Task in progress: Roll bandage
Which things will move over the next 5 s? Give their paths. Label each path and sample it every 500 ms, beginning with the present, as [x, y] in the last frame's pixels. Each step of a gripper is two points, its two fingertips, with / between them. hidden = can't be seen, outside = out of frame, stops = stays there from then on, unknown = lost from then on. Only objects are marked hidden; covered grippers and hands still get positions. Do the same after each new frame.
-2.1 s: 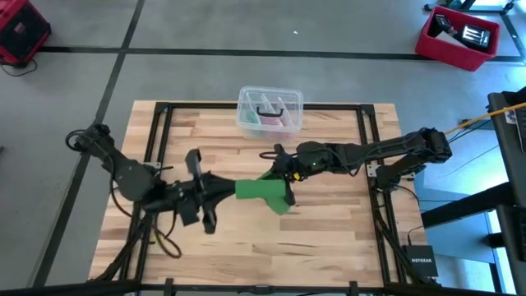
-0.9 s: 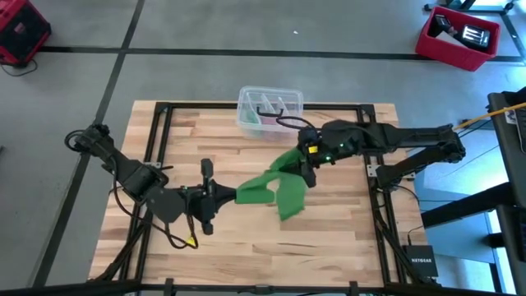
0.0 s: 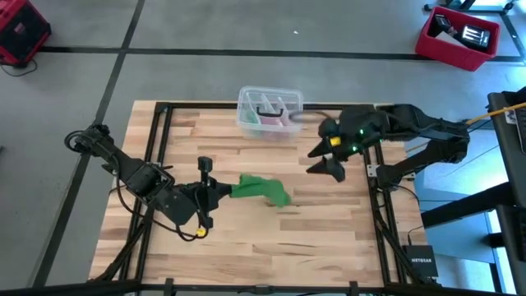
green bandage roll: [260, 189] [253, 194] [256, 182] [259, 182] [253, 197] [245, 216] [250, 208] [261, 185] [261, 182] [261, 182] [265, 180]
robot's left gripper: [234, 187]/[234, 187] [232, 174]/[232, 175] [236, 166]/[236, 166] [237, 168]/[237, 169] [230, 190]/[230, 190] [212, 230]/[212, 230] [232, 192]/[232, 192] [241, 165]/[241, 165] [244, 162]/[244, 162] [244, 162]/[244, 162] [242, 154]/[242, 154]
robot's right gripper: [307, 171]/[309, 156] [301, 180]/[303, 159] [273, 207]/[276, 186] [272, 199]/[273, 196] [282, 201]/[282, 200] [289, 184]/[289, 184] [288, 186]/[290, 177] [285, 206]/[285, 188] [259, 208]/[261, 192] [258, 204]/[258, 201] [284, 220]/[284, 220]

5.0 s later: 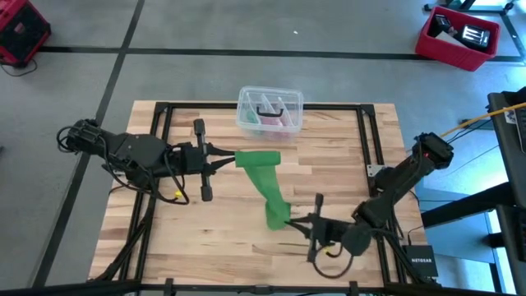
green bandage roll: [265, 180] [265, 171] [266, 163] [266, 161] [266, 162] [266, 164] [266, 164] [266, 164] [265, 181] [268, 170] [277, 181]
robot's left gripper: [242, 154]/[242, 154] [249, 176]/[249, 176] [243, 147]/[243, 147] [247, 132]/[247, 132] [248, 148]/[248, 148] [248, 147]/[248, 147] [248, 147]/[248, 147] [248, 148]/[248, 148] [236, 138]/[236, 138] [236, 105]/[236, 105] [242, 113]/[243, 113]
robot's right gripper: [284, 220]/[284, 220] [274, 199]/[276, 194] [297, 213]/[300, 195] [290, 202]/[296, 188] [282, 192]/[288, 179] [271, 193]/[275, 180] [261, 191]/[264, 178] [265, 191]/[265, 190] [278, 216]/[278, 216] [283, 238]/[283, 238] [293, 256]/[293, 256]

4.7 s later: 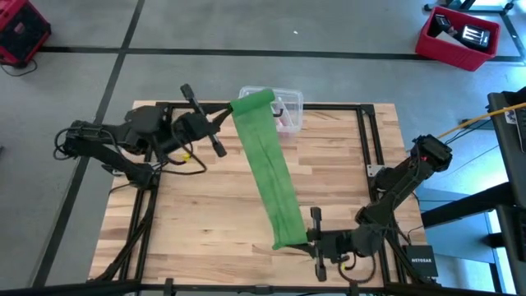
green bandage roll: [269, 166] [281, 189] [283, 197] [263, 181] [238, 160] [243, 156] [249, 158] [264, 171] [271, 184] [270, 191] [270, 192]
robot's left gripper: [237, 102]/[237, 103] [244, 121]/[244, 121] [245, 145]/[245, 145] [220, 107]/[220, 107] [184, 113]/[184, 113] [170, 124]/[170, 124] [189, 124]/[189, 124] [235, 139]/[235, 140] [242, 150]/[242, 150] [246, 166]/[246, 166] [247, 169]/[247, 169]
robot's right gripper: [286, 246]/[286, 245] [297, 257]/[297, 257] [308, 242]/[308, 242] [283, 251]/[283, 251] [288, 211]/[288, 211] [316, 190]/[316, 189] [308, 203]/[308, 203] [289, 211]/[289, 210] [285, 213]/[287, 200] [270, 195]/[273, 182] [268, 178]/[269, 175]

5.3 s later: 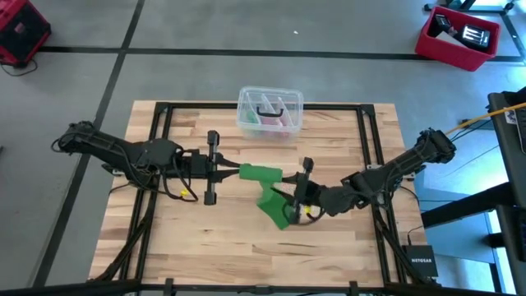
green bandage roll: [270, 192] [270, 192] [270, 192] [269, 192] [268, 192] [267, 193] [268, 192] [269, 180] [264, 171] stops
robot's left gripper: [247, 169]/[247, 169] [247, 169]/[247, 169] [247, 170]/[247, 170] [246, 168]/[246, 169] [242, 166]/[242, 166] [244, 172]/[244, 172] [243, 169]/[243, 169] [252, 161]/[252, 161] [239, 140]/[239, 140] [251, 160]/[251, 160] [251, 162]/[251, 162]
robot's right gripper: [271, 188]/[274, 180] [270, 197]/[275, 182] [264, 186]/[266, 180] [281, 197]/[281, 196] [282, 198]/[283, 198] [265, 189]/[266, 186] [286, 208]/[289, 191] [278, 208]/[283, 193] [292, 191]/[298, 176] [276, 189]/[281, 174] [262, 181]/[267, 166]

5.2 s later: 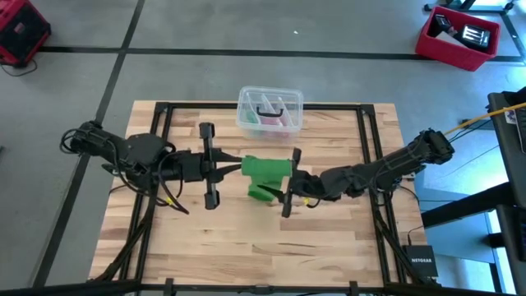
green bandage roll: [265, 175] [265, 174] [269, 178] [276, 183] [283, 188] [286, 194] [288, 201] [288, 192] [280, 194] [280, 205] [280, 216]
robot's left gripper: [251, 162]/[251, 162] [250, 161]/[250, 161] [247, 150]/[247, 150] [251, 128]/[251, 128] [257, 137]/[257, 137] [257, 163]/[257, 163] [264, 185]/[264, 185] [264, 210]/[264, 210] [262, 219]/[262, 219] [263, 221]/[263, 221] [266, 228]/[266, 228]
robot's right gripper: [258, 186]/[262, 170] [261, 183]/[261, 181] [272, 207]/[272, 206] [280, 226]/[280, 226] [291, 237]/[291, 236] [297, 218]/[297, 218] [290, 197]/[290, 196] [283, 161]/[284, 160] [268, 151]/[268, 150] [265, 162]/[265, 161] [260, 179]/[260, 178]

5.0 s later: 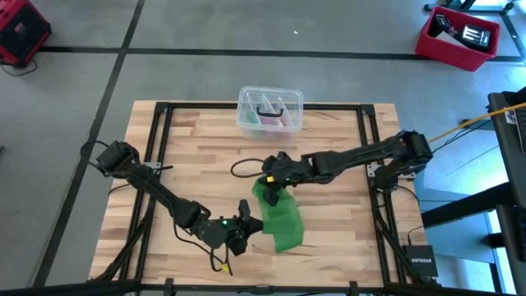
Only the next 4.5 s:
green bandage roll: [280, 216] [280, 214] [280, 210] [283, 203] [283, 201] [283, 212] [283, 226] [284, 226] stops
robot's right gripper: [260, 179]/[260, 178] [261, 204]/[263, 194] [260, 197]/[263, 187] [276, 187]/[278, 176] [272, 174]/[276, 161] [283, 203]/[284, 191] [295, 193]/[298, 180] [316, 240]/[317, 227] [306, 239]/[307, 226] [301, 238]/[301, 235]

